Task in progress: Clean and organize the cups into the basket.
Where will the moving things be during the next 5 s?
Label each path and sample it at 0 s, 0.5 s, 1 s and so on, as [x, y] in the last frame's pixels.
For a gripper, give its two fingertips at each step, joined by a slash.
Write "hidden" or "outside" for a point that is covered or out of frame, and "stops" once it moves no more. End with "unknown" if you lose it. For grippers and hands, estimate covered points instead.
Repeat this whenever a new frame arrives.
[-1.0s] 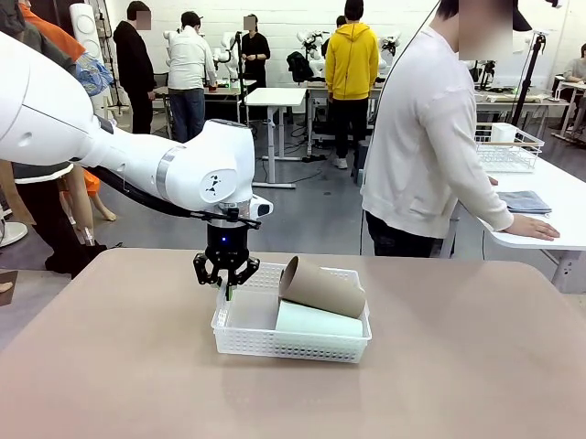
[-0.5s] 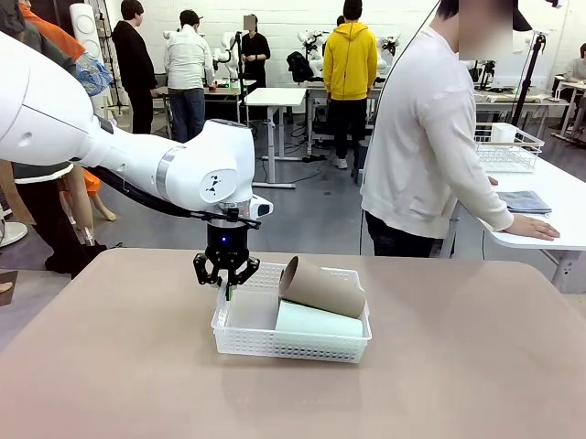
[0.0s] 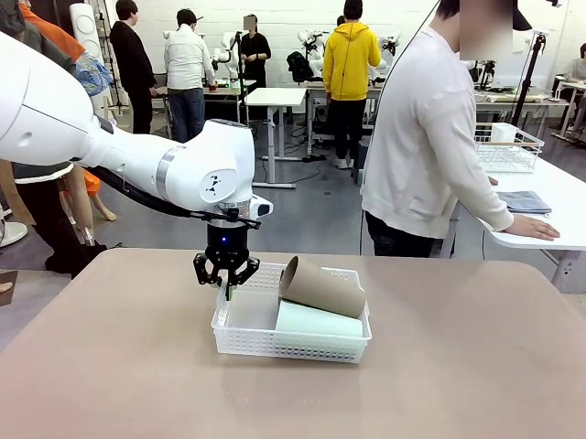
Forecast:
white plastic basket: [292, 315] [252, 315] [186, 315] [134, 310] [122, 310] stops
brown cup: [321, 289] [284, 289] [223, 290] [172, 285] [155, 284] stops
mint green cup: [318, 326] [278, 327] [211, 328] [158, 323] [142, 323] stops
black gripper with green tips: [223, 300]/[229, 300] [185, 300]/[191, 300] [121, 299]/[127, 300] [69, 298]/[76, 299] [58, 295]/[69, 296] [51, 289]/[78, 294] [44, 282]/[84, 289] [33, 275]/[85, 278] [6, 264]/[70, 261] [7, 260]/[65, 249] [8, 256]/[61, 236]

